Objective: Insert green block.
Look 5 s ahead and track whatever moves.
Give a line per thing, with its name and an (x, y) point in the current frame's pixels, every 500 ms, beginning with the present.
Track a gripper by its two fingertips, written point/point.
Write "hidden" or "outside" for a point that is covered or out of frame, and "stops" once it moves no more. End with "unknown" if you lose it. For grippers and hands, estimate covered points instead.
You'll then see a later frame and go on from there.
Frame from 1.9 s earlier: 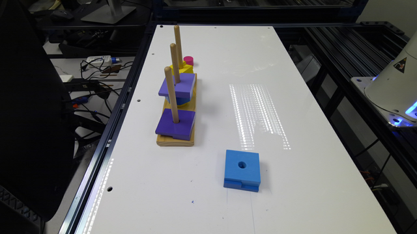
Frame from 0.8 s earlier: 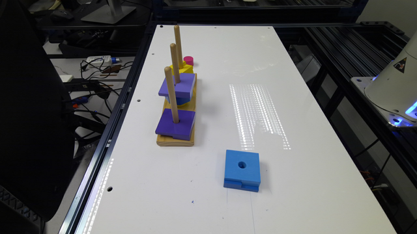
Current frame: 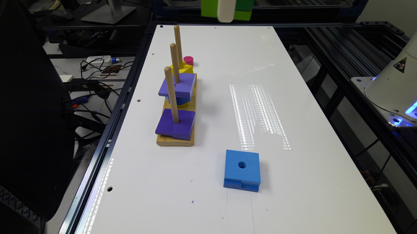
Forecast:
green block: (227, 5) (208, 18) (190, 33) (177, 41) (169, 47) (168, 47) (168, 48) (169, 48) (169, 48) (169, 48) (171, 52)
white robot gripper: (225, 21)/(224, 8) (205, 38)/(207, 22) (188, 53)/(191, 36) (174, 61)/(179, 43) (167, 66)/(172, 48) (166, 67)/(171, 49) (166, 67)/(171, 49) (166, 68)/(171, 50) (166, 68)/(171, 50) (166, 68)/(171, 50) (168, 72)/(173, 53)

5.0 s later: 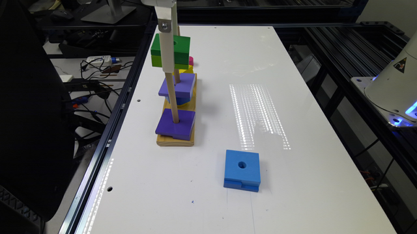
green block: (171, 52) (171, 52) (170, 54) (168, 56) (167, 59) stops
white robot gripper: (168, 72)/(173, 53) (168, 72)/(173, 53) (167, 73)/(173, 55) (166, 76)/(171, 57) (164, 79)/(170, 60) stops

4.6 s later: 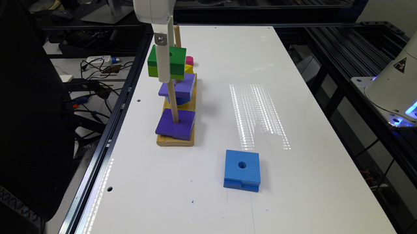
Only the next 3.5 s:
green block: (167, 62) (167, 62) (167, 61) (167, 65) (167, 70) (167, 72) (168, 75) (168, 80)
white robot gripper: (164, 81)/(170, 62) (164, 81)/(170, 62) (165, 80)/(170, 61) (165, 84)/(170, 65) (165, 89)/(171, 69) (165, 90)/(171, 71) (165, 94)/(171, 74) (165, 99)/(171, 79)

